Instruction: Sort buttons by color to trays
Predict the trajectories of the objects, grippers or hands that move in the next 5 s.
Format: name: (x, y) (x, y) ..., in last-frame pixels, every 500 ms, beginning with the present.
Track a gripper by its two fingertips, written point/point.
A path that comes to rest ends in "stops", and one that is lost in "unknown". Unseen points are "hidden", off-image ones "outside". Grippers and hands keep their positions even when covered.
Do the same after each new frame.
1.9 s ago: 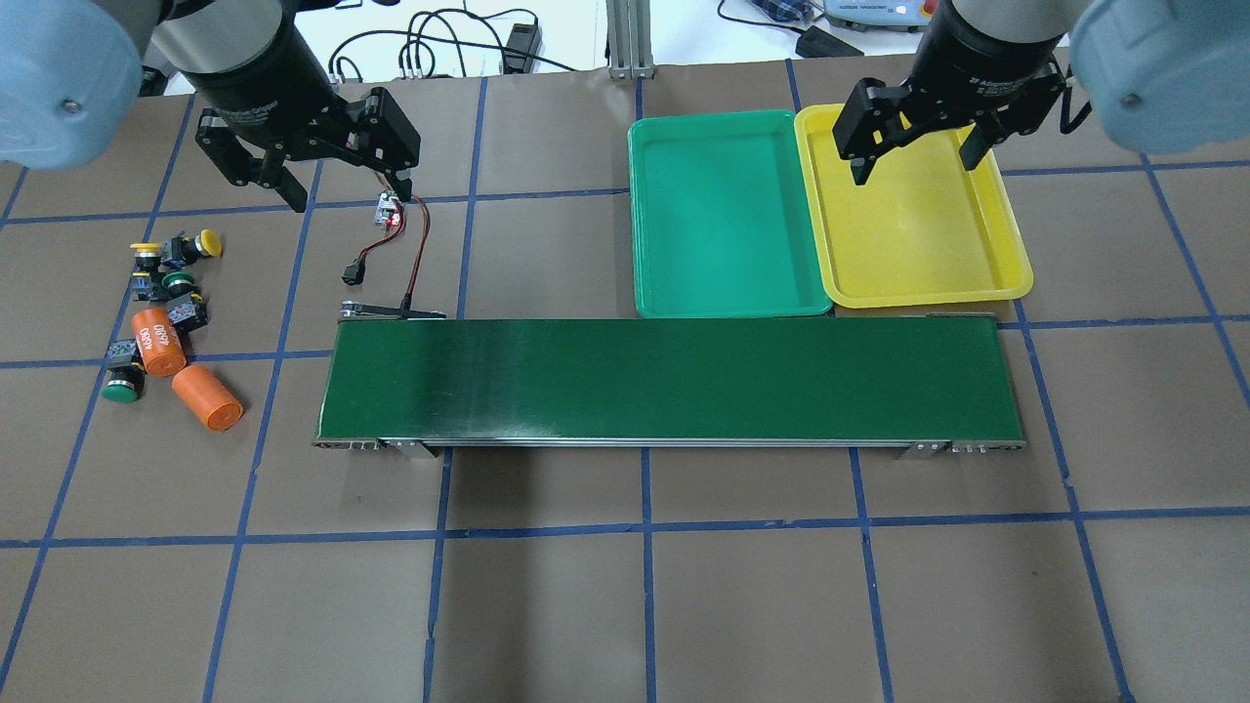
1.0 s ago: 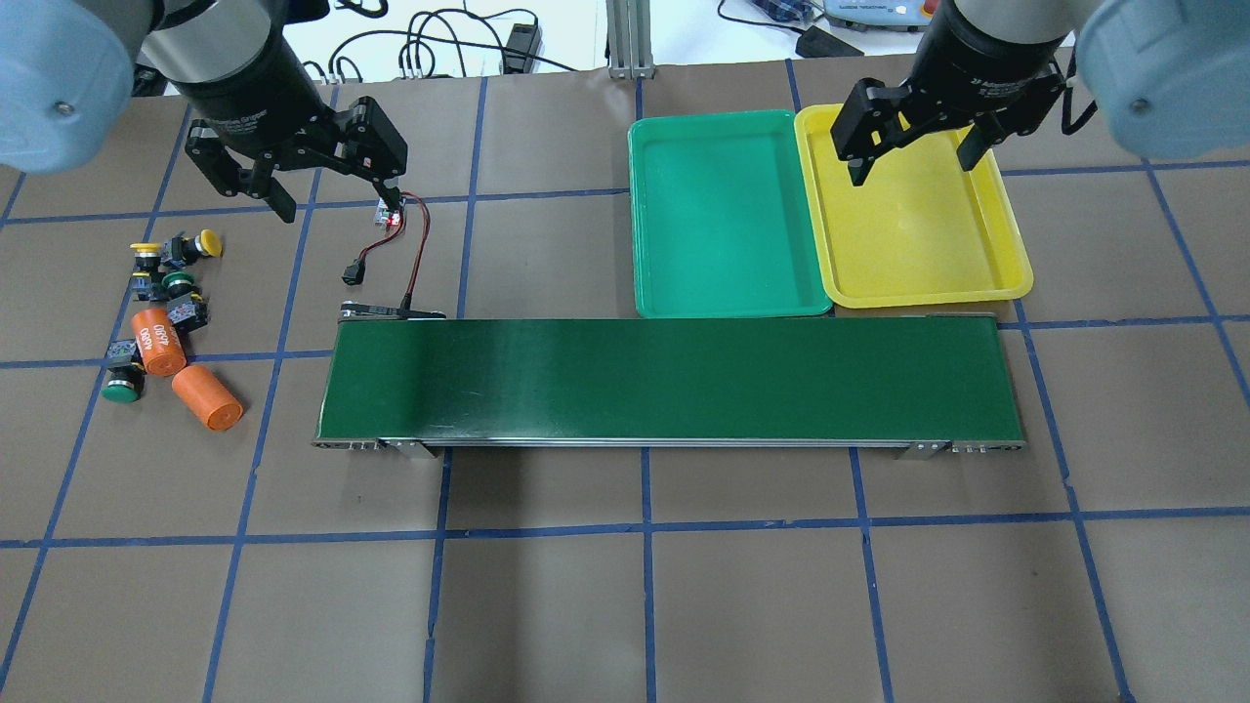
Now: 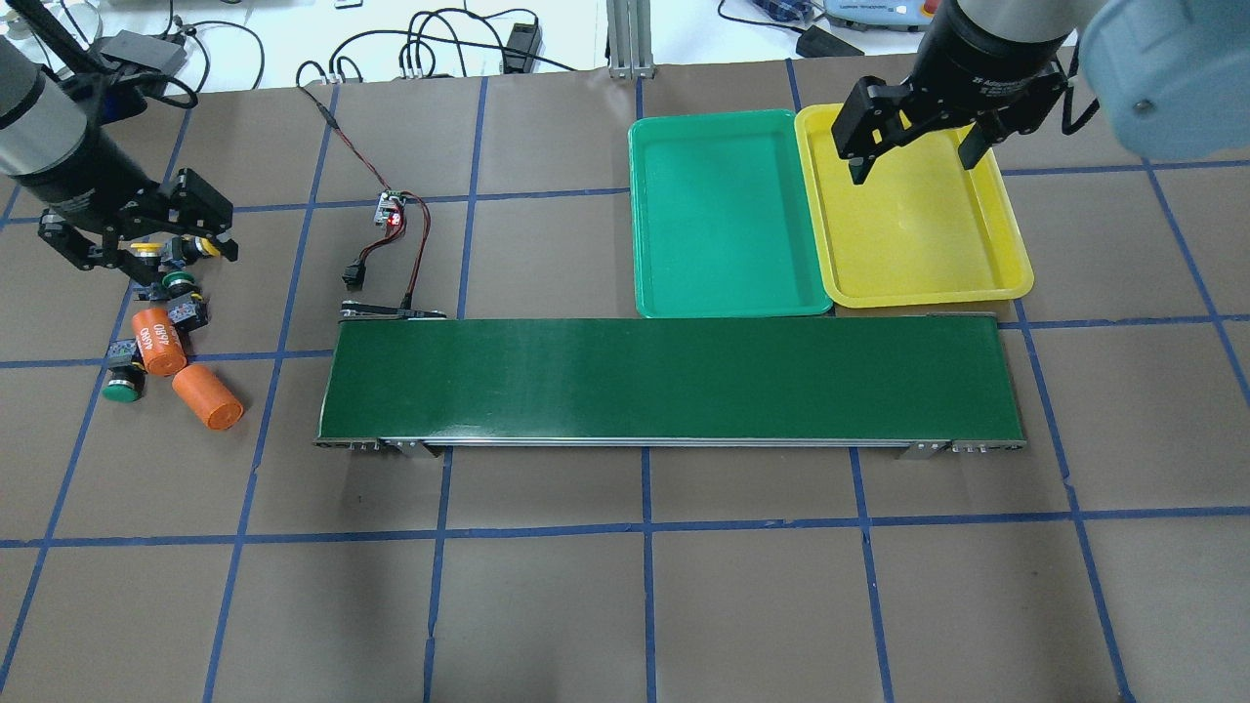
plain orange cylinder: (207, 398) (207, 398) (207, 398) (207, 398) (208, 392) (296, 367) (383, 344) (402, 358) (412, 363) (421, 363) (441, 363)
robot's left gripper: (134, 298)/(210, 273) (147, 344)/(213, 320) (170, 388)/(233, 362) (177, 409)/(233, 383) (188, 400)/(221, 382) (271, 380)/(302, 352) (369, 363)/(391, 330) (389, 377)/(411, 345) (386, 382)/(416, 340) (295, 383)/(355, 329) (142, 371)/(213, 329)

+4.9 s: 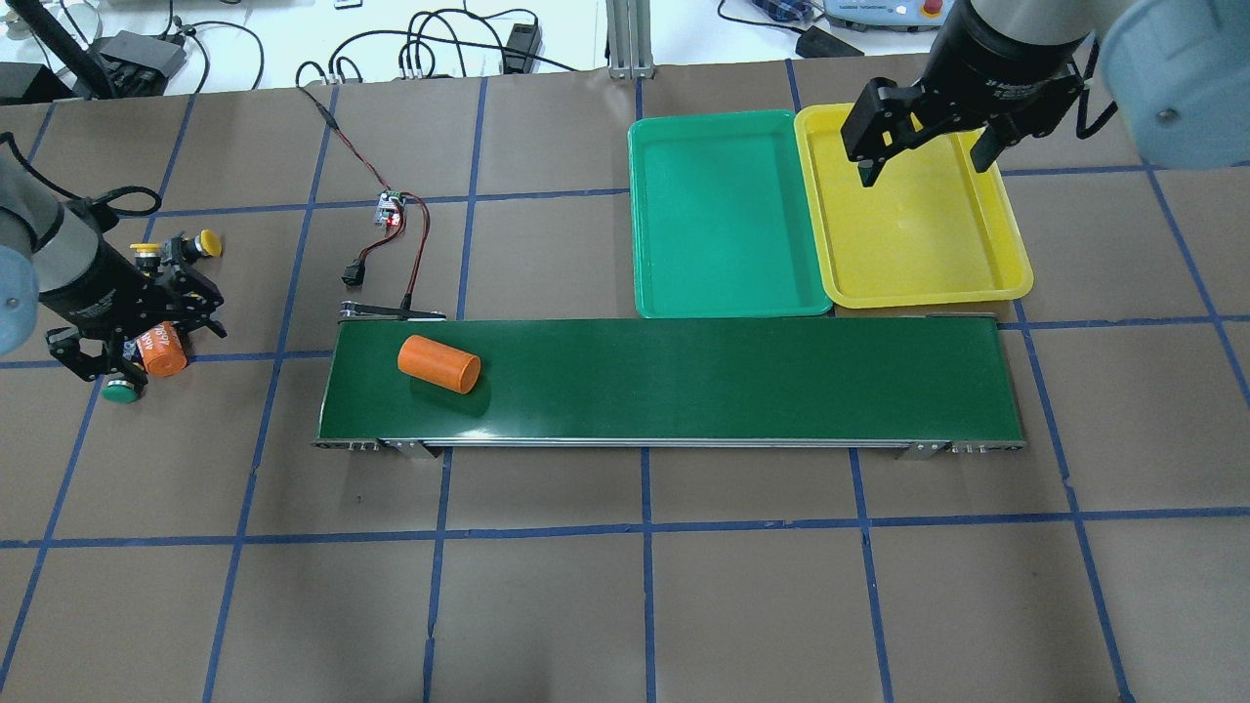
plain orange cylinder: (439, 363) (450, 363) (461, 363) (479, 363) (498, 363) (511, 363) (527, 363) (543, 365) (556, 367) (570, 367) (579, 367)
orange cylinder with white print: (158, 340) (158, 340) (158, 340) (158, 340) (162, 342) (162, 345) (162, 353) (159, 343) (226, 325) (358, 334) (393, 345)
robot's left gripper: (157, 376)/(228, 332) (107, 324)/(177, 294) (107, 331)/(175, 308) (119, 343)/(185, 319) (138, 353)/(193, 331) (150, 354)/(187, 340) (151, 362)/(187, 347) (148, 360)/(185, 340) (215, 345)/(253, 318) (359, 360)/(387, 329) (391, 380)/(415, 348)

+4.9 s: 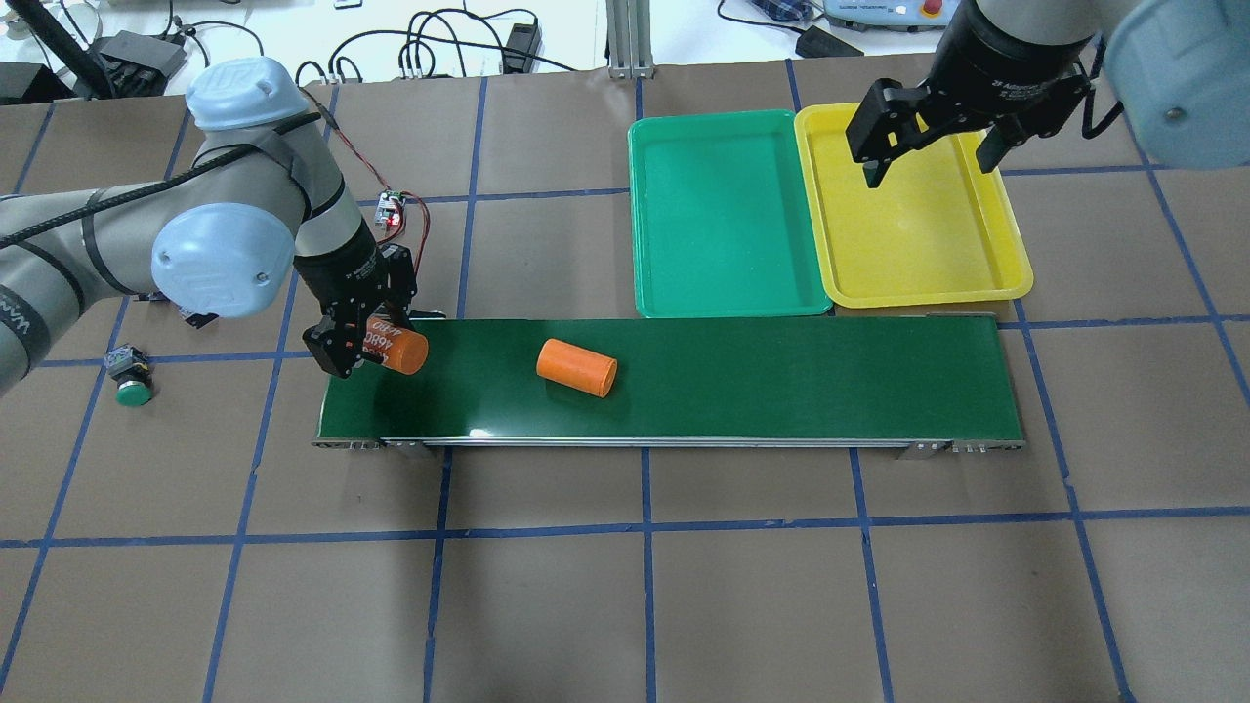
plain orange cylinder: (576, 367) (594, 367) (613, 367) (628, 367) (641, 367) (661, 367) (675, 367) (688, 367) (703, 367) (719, 367) (734, 367)
orange cylinder with white print: (391, 344) (407, 356) (424, 367) (441, 366) (459, 353) (464, 382) (484, 369) (499, 362) (514, 359) (529, 362) (543, 366)
robot's left gripper: (390, 378)/(414, 346) (381, 380)/(415, 332) (254, 366)/(313, 311) (86, 377)/(156, 329) (45, 395)/(116, 356) (46, 398)/(117, 366) (56, 402)/(125, 372) (55, 399)/(125, 369) (79, 404)/(144, 372) (100, 403)/(159, 370) (118, 390)/(141, 376)
robot's right gripper: (872, 179)/(976, 167) (873, 179)/(977, 166) (874, 179)/(978, 167) (872, 180)/(976, 167) (871, 213)/(977, 200) (851, 235)/(956, 220) (782, 269)/(883, 239) (760, 292)/(849, 241) (799, 300)/(863, 225) (890, 289)/(922, 204) (992, 272)/(998, 187)

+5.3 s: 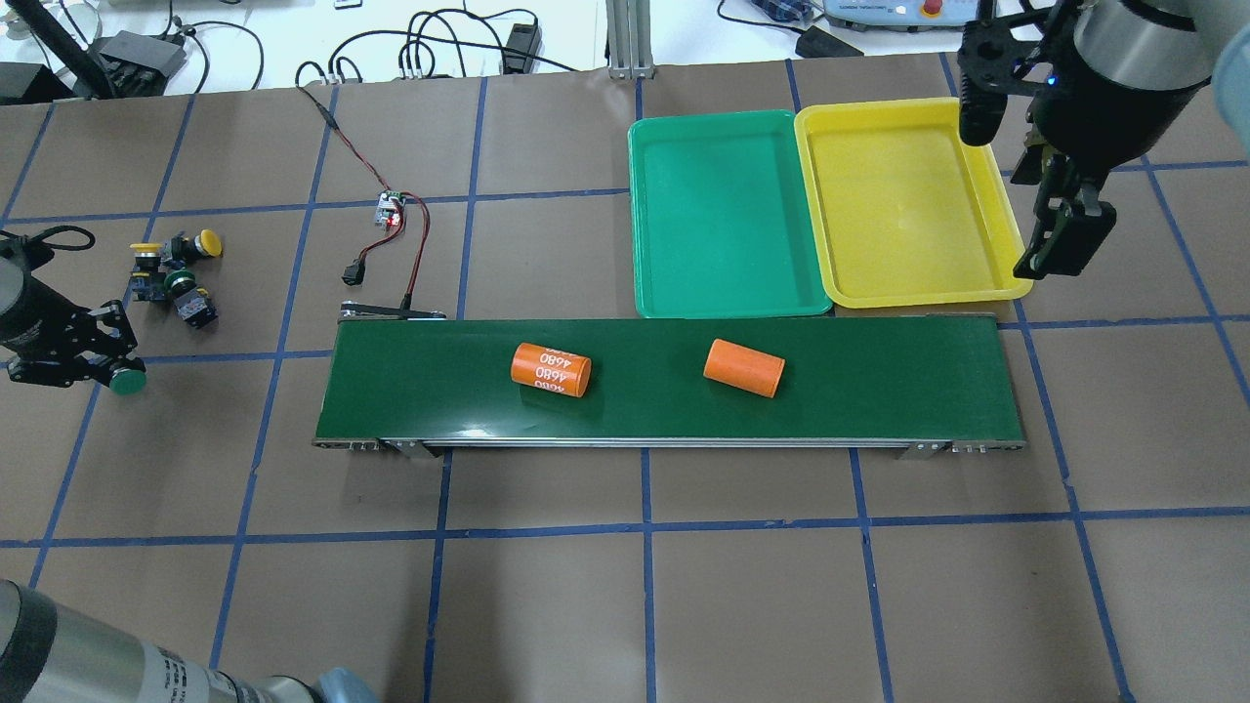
plain orange cylinder: (744, 367) (758, 367) (773, 367) (789, 367) (803, 367) (817, 367) (830, 367) (844, 367) (858, 367) (871, 367) (885, 367)
orange cylinder with white print: (551, 369) (565, 367) (580, 367) (595, 367) (609, 367) (622, 367) (634, 367) (649, 367) (661, 367) (673, 367) (688, 367)
green push button: (113, 369) (199, 344) (298, 345) (379, 353) (406, 360) (411, 366) (423, 367) (436, 367) (449, 367) (461, 367) (475, 367)
robot's left gripper: (120, 382)/(142, 369) (198, 360)/(219, 342) (352, 358)/(367, 337) (411, 367)/(423, 345) (406, 381)/(419, 359) (350, 377)/(394, 318) (213, 356)/(274, 303) (138, 351)/(204, 312) (118, 344)/(182, 320) (134, 327)/(196, 295) (164, 333)/(219, 294)
robot's right gripper: (1021, 274)/(1020, 188) (1005, 290)/(1000, 207) (947, 331)/(940, 261) (883, 387)/(869, 316) (895, 408)/(882, 335) (909, 408)/(896, 335) (908, 406)/(895, 333) (897, 407)/(884, 335) stops

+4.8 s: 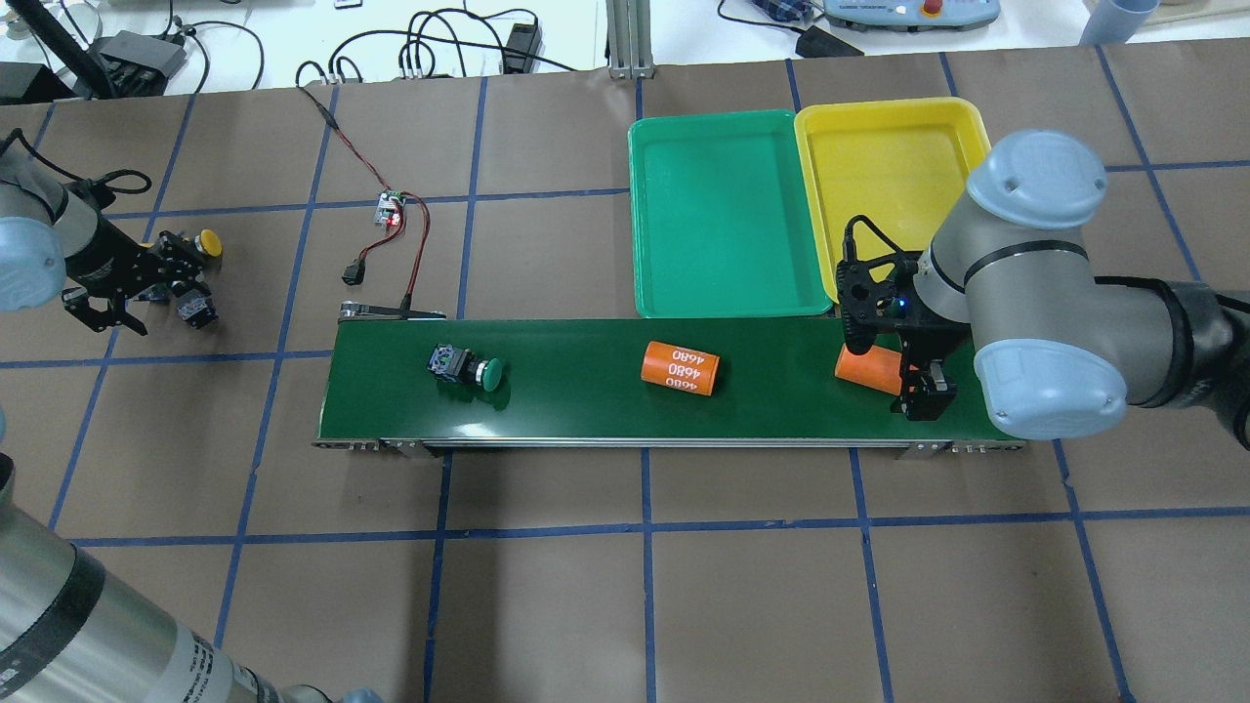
plain orange cylinder: (877, 367) (895, 367) (911, 369) (922, 369) (939, 369) (961, 369) (976, 369) (1002, 379) (1040, 402) (1078, 426) (1100, 446)
orange cylinder with white print: (680, 367) (698, 367) (714, 367) (723, 367) (739, 367) (757, 367) (772, 367) (790, 367) (806, 367) (822, 367) (836, 367)
green push button: (467, 367) (485, 367) (499, 367) (508, 367) (524, 367) (542, 367) (556, 367) (573, 367) (588, 367) (603, 367) (615, 367)
green push button: (189, 301) (188, 301) (182, 300) (189, 290) (256, 296) (360, 316) (385, 326) (400, 337) (408, 350) (415, 362) (425, 369)
robot's left gripper: (156, 331)/(212, 293) (167, 332)/(221, 293) (188, 322)/(213, 304) (207, 312)/(230, 291) (295, 335)/(318, 310) (372, 350)/(390, 324) (393, 358)/(410, 332) (404, 366)/(420, 340) (410, 391)/(426, 364) (388, 382)/(421, 328) (253, 358)/(312, 303)

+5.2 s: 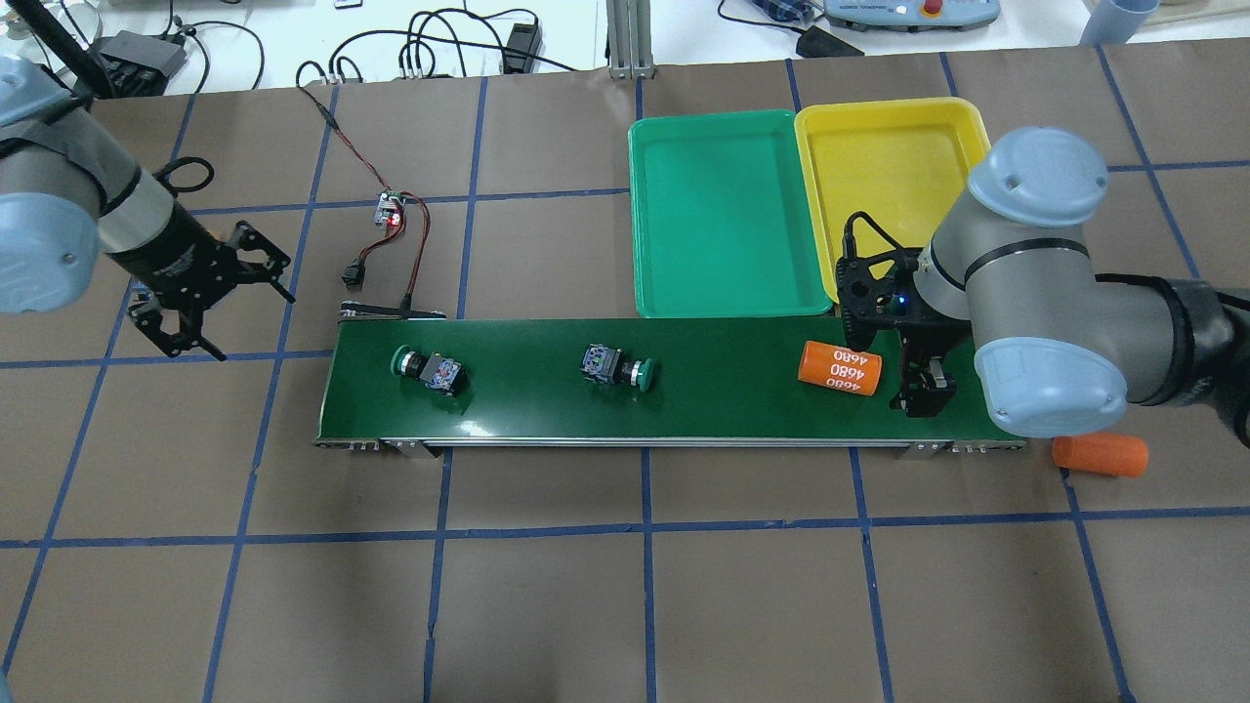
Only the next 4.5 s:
orange cylinder with white print: (840, 367) (858, 367) (871, 367) (888, 367) (904, 367) (917, 368) (928, 369) (943, 369) (960, 369) (977, 369)
green push button: (619, 367) (637, 367) (648, 367) (666, 367) (680, 367) (692, 367) (704, 367) (718, 367) (733, 367) (749, 367)
green push button: (430, 369) (448, 369) (459, 369) (474, 369) (489, 369) (502, 369) (514, 369) (528, 369) (543, 369) (558, 369)
yellow push button: (150, 271) (150, 271) (150, 271) (150, 271) (152, 273) (147, 277) (138, 279) (196, 297) (285, 322) (373, 347)
robot's left gripper: (182, 341)/(247, 294) (87, 284)/(155, 263) (81, 277)/(142, 275) (102, 272)/(157, 280) (130, 274)/(179, 281) (147, 285)/(165, 287) (138, 291)/(158, 290) (159, 315)/(181, 304) (261, 351)/(282, 332) (386, 371)/(400, 349)

